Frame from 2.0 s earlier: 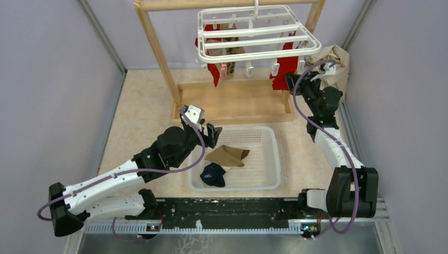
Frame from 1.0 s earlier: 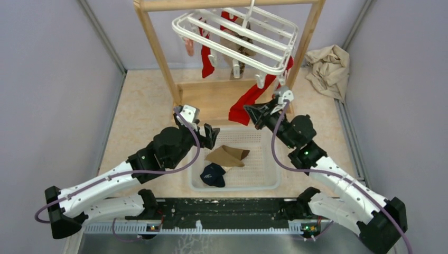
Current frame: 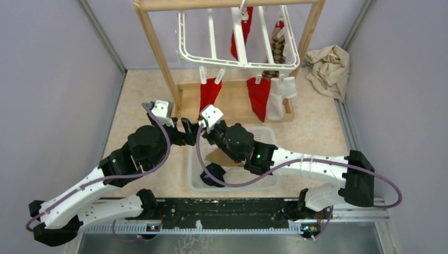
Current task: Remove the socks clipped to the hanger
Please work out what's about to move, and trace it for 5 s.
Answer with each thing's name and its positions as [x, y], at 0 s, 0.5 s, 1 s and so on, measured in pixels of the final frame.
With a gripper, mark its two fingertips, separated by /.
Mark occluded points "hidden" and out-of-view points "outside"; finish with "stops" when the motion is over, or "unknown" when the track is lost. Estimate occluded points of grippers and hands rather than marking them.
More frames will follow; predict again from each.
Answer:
red sock with white detail: [209, 98] [213, 100] [217, 101] [214, 102] [208, 104] [208, 105] [210, 102] [213, 99] [221, 96] [228, 95] [228, 96]
plain red sock: [258, 98] [258, 98] [258, 98] [260, 93] [248, 96] [252, 95] [263, 96] [263, 94] [263, 94] [262, 95] [266, 91]
red patterned sock: [242, 32] [240, 29] [238, 26] [248, 30] [260, 36] [253, 32] [251, 29] [245, 30] [243, 33] stops
brown argyle sock: [276, 51] [276, 49] [276, 48] [282, 49] [290, 65] [284, 55] [285, 47] [277, 50] [279, 50] stops
white sock: [281, 95] [279, 93] [278, 90] [282, 91] [271, 98] [273, 96] [285, 93] [285, 89] [286, 88] [285, 88] [290, 86]
robot's left gripper: [178, 118]/[199, 122] [178, 116]/[200, 121] [181, 88]/[205, 95] [182, 108]/[204, 115] [183, 124]/[203, 131] [184, 122]/[204, 129] [195, 119]/[214, 127] [205, 115]/[205, 115] [213, 113]/[213, 113] [221, 115]/[221, 115] [221, 117]/[221, 117]
robot's right gripper: [199, 120]/[199, 120] [202, 129]/[202, 128] [208, 126]/[208, 126] [207, 127]/[208, 127] [204, 121]/[204, 121] [201, 118]/[201, 118] [201, 114]/[201, 114] [202, 116]/[206, 113] [231, 117]/[244, 110] [245, 113]/[261, 107] [235, 105]/[252, 98]

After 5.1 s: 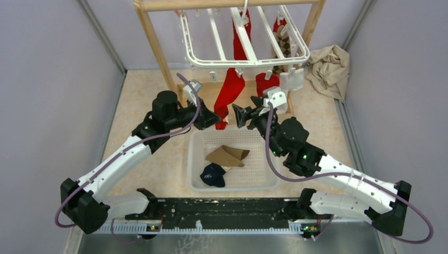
red sock with white detail: [228, 96] [223, 99] [223, 100] [222, 100] [222, 101] [222, 101] [224, 101] [225, 100] [224, 101] [210, 118] [211, 131]
robot's left gripper: [221, 117]/[221, 117] [218, 120]/[218, 120] [218, 120]/[218, 120] [219, 120]/[219, 120] [219, 121]/[219, 121] [221, 121]/[221, 121] [221, 122]/[221, 122] [222, 121]/[222, 121] [221, 122]/[221, 122] [216, 132]/[216, 132] [215, 139]/[215, 140]
robot's right gripper: [234, 103]/[251, 96] [231, 91]/[249, 84] [237, 78]/[253, 73] [233, 75]/[248, 68] [228, 74]/[244, 68] [227, 69]/[244, 62] [227, 66]/[240, 61] [230, 64]/[232, 63] [230, 65]/[233, 64] stops

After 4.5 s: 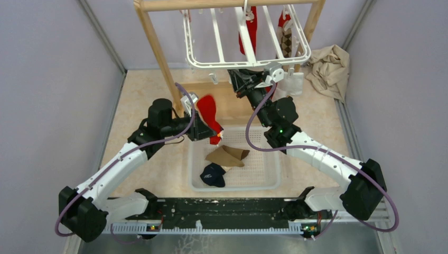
red sock with white detail: [210, 118] [211, 131] [213, 144] [214, 149] [214, 154] [213, 156] [211, 155] [209, 151] [209, 148] [211, 144] [213, 140]
red patterned sock: [248, 31] [243, 34] [237, 36] [238, 36] [238, 36] [241, 37] stops
robot's left gripper: [216, 132]/[216, 132] [215, 139]/[215, 139] [216, 143]/[217, 143] [217, 148]/[218, 149] [217, 151]/[220, 152] [213, 151]/[223, 152] [210, 148]/[221, 150] [209, 146]/[220, 147] [207, 143]/[218, 145] [207, 142]/[219, 141] [216, 127]/[228, 127]
robot's right gripper: [230, 65]/[233, 64] [229, 68]/[234, 66] [226, 80]/[242, 73] [233, 99]/[250, 91] [236, 121]/[251, 114] [235, 130]/[249, 123] [236, 137]/[250, 130] [234, 146]/[247, 139] [233, 149]/[246, 143] [233, 156]/[246, 150] [236, 162]/[248, 155]

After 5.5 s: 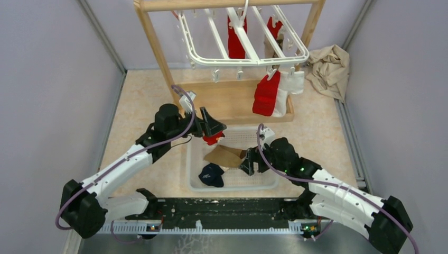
red sock with white detail: [214, 137] [220, 143] [207, 146] [209, 151] stops
plain red sock: [266, 94] [269, 92] [266, 94] [269, 91] [266, 93] [267, 94] [269, 94] [265, 96] [262, 99] [255, 105] [254, 108]
red patterned sock: [237, 37] [241, 36] [239, 37] [239, 37] [240, 37] [240, 37] [240, 37] [239, 37] [237, 36] [240, 36] [252, 33]
brown argyle sock: [277, 49] [279, 49] [277, 49] [279, 49] [278, 49] [278, 49] [278, 49] [278, 49] [277, 49] [276, 50] [286, 51]
white sock: [288, 89] [291, 86] [288, 88] [291, 86] [290, 86] [291, 85] [291, 84] [292, 83] [293, 82] [287, 85] [278, 90]
robot's left gripper: [214, 125]/[226, 126] [219, 136]/[229, 138] [204, 141]/[219, 145] [208, 149]/[224, 155] [219, 134]/[232, 144] [219, 143]/[232, 151] [222, 142]/[233, 150] [227, 134]/[239, 141] [233, 119]/[244, 129] [232, 116]/[242, 127] [237, 101]/[245, 115]
robot's right gripper: [239, 165]/[252, 159] [239, 151]/[254, 145] [237, 141]/[253, 136] [243, 138]/[260, 134] [261, 110]/[278, 110] [257, 100]/[272, 97] [259, 98]/[265, 96] [264, 99]/[264, 99] [255, 105]/[255, 105] [247, 115]/[247, 114] [248, 116]/[248, 116]

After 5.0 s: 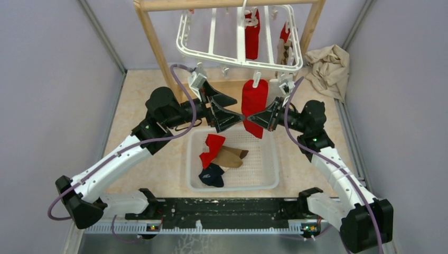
robot's left gripper: [237, 101]/[245, 116] [241, 94]/[251, 108] [236, 80]/[248, 94] [245, 76]/[253, 91] [248, 71]/[256, 85] [239, 95]/[248, 105] [232, 97]/[239, 107] [240, 90]/[247, 100] [247, 81]/[254, 92] [251, 76]/[258, 87] [254, 70]/[260, 81]

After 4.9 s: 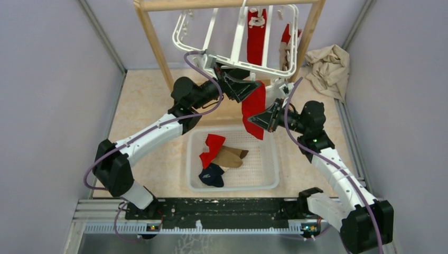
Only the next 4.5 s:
plain red sock: [253, 109] [253, 109] [253, 108] [253, 109] [253, 110] [252, 110] [252, 113] [252, 130] [246, 147] [244, 152]
red patterned sock: [256, 36] [261, 34] [265, 32] [264, 31] [263, 31] [268, 37] [266, 35] [265, 31] [265, 41] [259, 32]
brown argyle sock: [287, 53] [289, 53] [292, 53] [292, 53] [292, 55] [293, 55] [293, 57] [291, 68] [286, 72] [286, 58]
robot's left gripper: [253, 71]/[260, 81] [254, 71]/[260, 79] [256, 71]/[259, 76] [255, 69]/[260, 78] [253, 67]/[257, 74] [251, 64]/[252, 68] [251, 64]/[253, 67] [249, 76]/[253, 82] [243, 88]/[248, 95] [231, 105]/[236, 113]
robot's right gripper: [248, 117]/[248, 117] [248, 118]/[248, 117] [248, 118]/[249, 118] [248, 119]/[249, 119] [248, 119]/[249, 119] [248, 119]/[248, 119] [248, 121]/[248, 121] [248, 135]/[248, 135] [240, 144]/[240, 144] [236, 150]/[236, 150]

